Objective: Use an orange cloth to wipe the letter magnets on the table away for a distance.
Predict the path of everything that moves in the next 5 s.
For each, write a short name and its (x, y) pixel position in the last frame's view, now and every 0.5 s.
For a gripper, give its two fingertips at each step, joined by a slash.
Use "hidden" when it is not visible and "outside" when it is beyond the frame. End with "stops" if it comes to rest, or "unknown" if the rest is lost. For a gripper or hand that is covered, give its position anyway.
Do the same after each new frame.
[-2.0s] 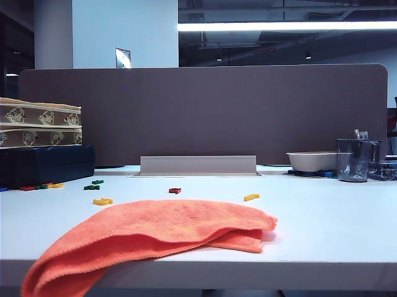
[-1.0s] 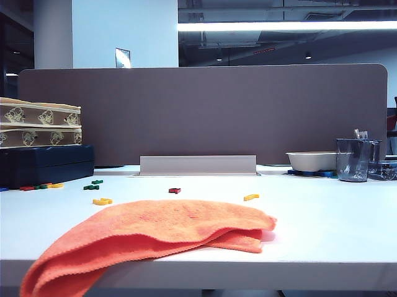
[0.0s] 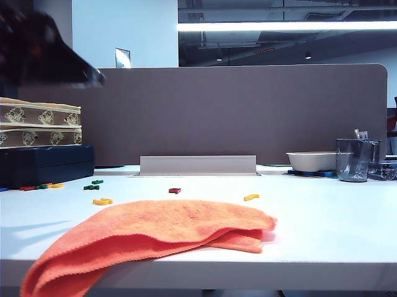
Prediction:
orange cloth: (141, 239) (141, 239) (141, 239) (144, 237) (146, 234) (142, 234) (161, 216) (206, 191) (237, 195) (167, 200) (105, 197)
yellow letter magnet: (102, 201) (102, 201) (102, 201) hidden (102, 201) (102, 201) (102, 201) (102, 201) (102, 201) (95, 201) (46, 202)
blue letter magnet: hidden hidden hidden hidden hidden hidden hidden (208, 207) hidden (176, 202) (164, 200)
red letter magnet: hidden hidden hidden hidden hidden hidden hidden hidden (131, 208) (97, 208) (45, 208)
robot's left gripper: (87, 74)/(99, 73) (110, 143)/(128, 145) (125, 170)/(146, 172) (157, 206)/(178, 219) (164, 187)/(189, 199) (155, 204)/(180, 218) (173, 201)/(176, 202) (218, 134)/(221, 135) (239, 178)/(241, 179) (178, 194)/(180, 194) (110, 192)/(113, 192)

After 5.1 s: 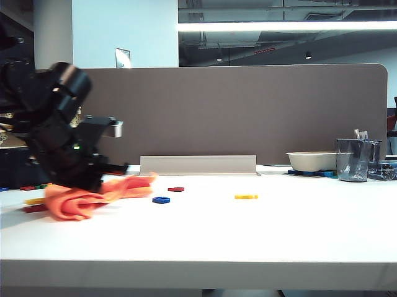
orange cloth: (95, 196) (55, 196) (96, 146) (171, 152) (162, 190) (99, 187) (105, 137) (222, 114) (247, 169) (187, 191) (108, 183)
yellow letter magnet: (35, 202) hidden (0, 202) (0, 202) (0, 202) (0, 202) hidden hidden hidden hidden hidden
red letter magnet: (176, 189) (176, 189) (176, 189) (176, 189) hidden (161, 187) (161, 187) (161, 187) (161, 187) (161, 187) hidden
blue letter magnet: (161, 200) (161, 200) (161, 200) (161, 200) hidden hidden (37, 196) stops
red letter magnet: (35, 209) (2, 209) stops
robot's left gripper: (99, 191)/(101, 192) (57, 188)/(59, 189) (91, 132)/(93, 132) (179, 113)/(181, 113) (174, 187)/(176, 188) (82, 189)/(85, 189) (96, 123)/(99, 123) (230, 84)/(232, 83) (258, 170)/(260, 170) (185, 182)/(188, 182) (90, 181)/(92, 181)

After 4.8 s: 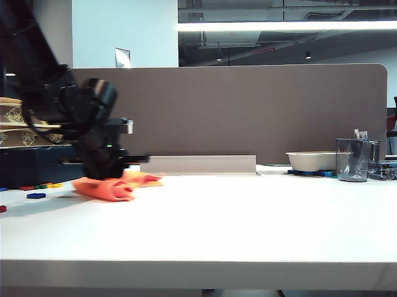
orange cloth: (118, 186) (90, 178) (89, 101) (86, 82) (122, 141) (138, 203) (150, 231) stops
robot's left gripper: (117, 180)/(119, 180) (87, 167)/(89, 167) (86, 82)/(88, 82) (84, 68)/(86, 68) (137, 119)/(139, 118) (152, 173)/(155, 173) (159, 183)/(184, 180) (157, 99)/(181, 87) outside outside outside

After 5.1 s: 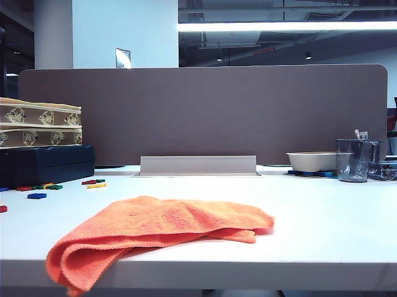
robot's left gripper: outside outside/(10, 91) outside/(12, 120) outside/(15, 100) outside/(16, 77) outside/(16, 83) outside/(4, 85) outside outside outside outside

